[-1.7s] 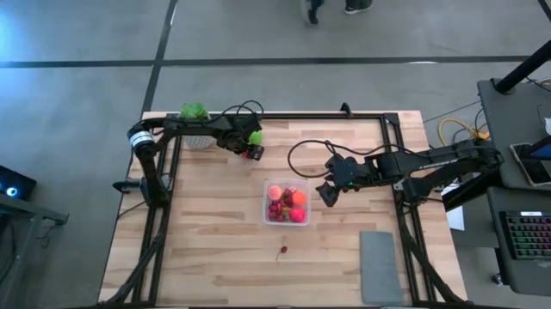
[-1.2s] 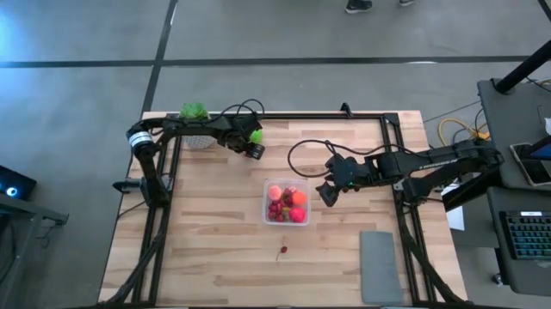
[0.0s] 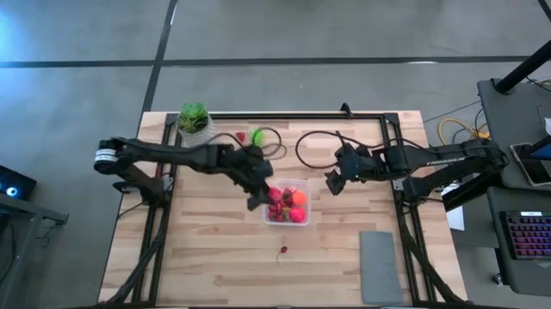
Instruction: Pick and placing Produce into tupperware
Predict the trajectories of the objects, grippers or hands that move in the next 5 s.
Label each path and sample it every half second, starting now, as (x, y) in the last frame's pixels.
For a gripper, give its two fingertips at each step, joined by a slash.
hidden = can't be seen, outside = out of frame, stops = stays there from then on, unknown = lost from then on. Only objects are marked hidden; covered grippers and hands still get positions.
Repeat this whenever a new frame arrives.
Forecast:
round red fruit: (275, 194) (280, 205) (283, 213) stops
robot's left gripper: (273, 194)/(274, 201) (275, 201)/(280, 211) (249, 197)/(250, 213) (231, 188)/(231, 206) (221, 188)/(221, 205) stops
robot's right gripper: (326, 174)/(335, 165) (326, 182)/(335, 172) (311, 219)/(314, 206) (287, 245)/(295, 234) (279, 257)/(290, 251) (277, 253)/(290, 252) (279, 249)/(291, 248) (281, 249)/(288, 248) (278, 251)/(282, 250) (285, 212)/(289, 211) (287, 197)/(294, 193)

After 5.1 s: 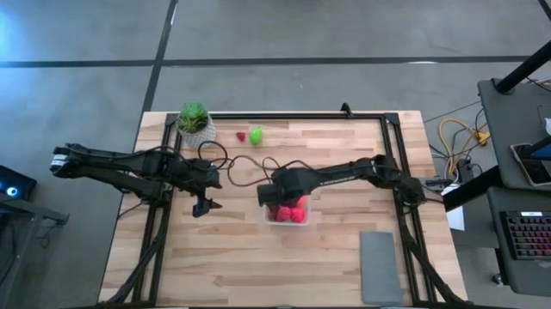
robot's left gripper: (222, 188)/(222, 206) (229, 184)/(232, 200) (244, 146)/(252, 160) (268, 149)/(273, 164) (261, 120)/(268, 134) (249, 121)/(260, 129) (247, 127)/(259, 134) (249, 129)/(261, 136) (250, 131)/(262, 138) (252, 132)/(261, 137) (258, 136)/(265, 141)
robot's right gripper: (287, 194)/(294, 190) (294, 202)/(296, 199) (323, 183)/(323, 179) (339, 182)/(338, 179) (346, 176)/(345, 172) stops

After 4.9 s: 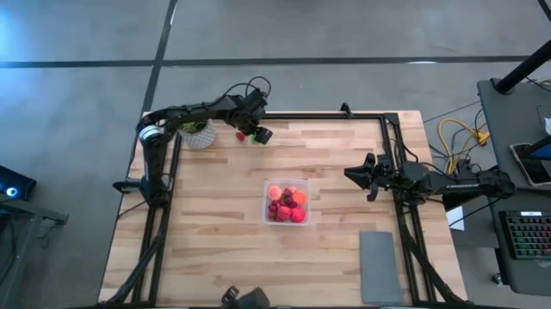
green lime: (257, 136) (269, 167) (282, 198) stops
robot's left gripper: (255, 134)/(263, 138) (272, 171)/(275, 178) (280, 190)/(287, 198) (259, 141)/(272, 151) (236, 130)/(250, 136) (234, 130)/(249, 134) (234, 134)/(248, 138) (237, 132)/(248, 136) stops

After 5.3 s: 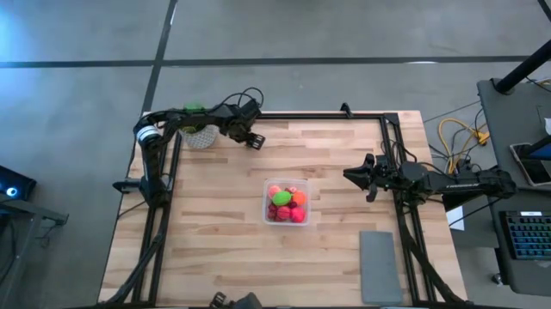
red strawberry: hidden (268, 154) (267, 154) (266, 153) (265, 153) hidden hidden hidden (292, 198) (294, 199) (296, 200)
robot's left gripper: (245, 140)/(251, 143) (264, 155)/(268, 162) (262, 142)/(269, 147) (260, 146)/(271, 152) (262, 148)/(271, 155) (264, 145)/(268, 150) (265, 146)/(269, 150) (284, 168)/(287, 173) (284, 194)/(288, 201) (280, 191)/(287, 204) (256, 201)/(257, 217)

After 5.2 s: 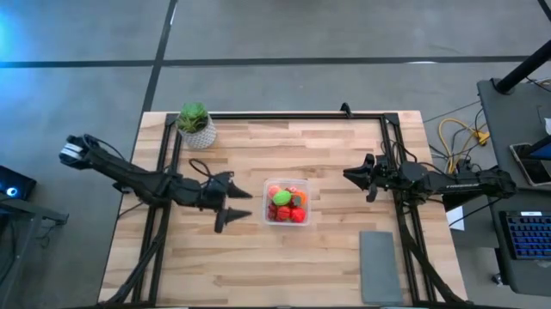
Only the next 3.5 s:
robot's left gripper: (253, 197)/(252, 212) (233, 180)/(233, 194) (224, 172)/(227, 185) (220, 172)/(223, 185) stops

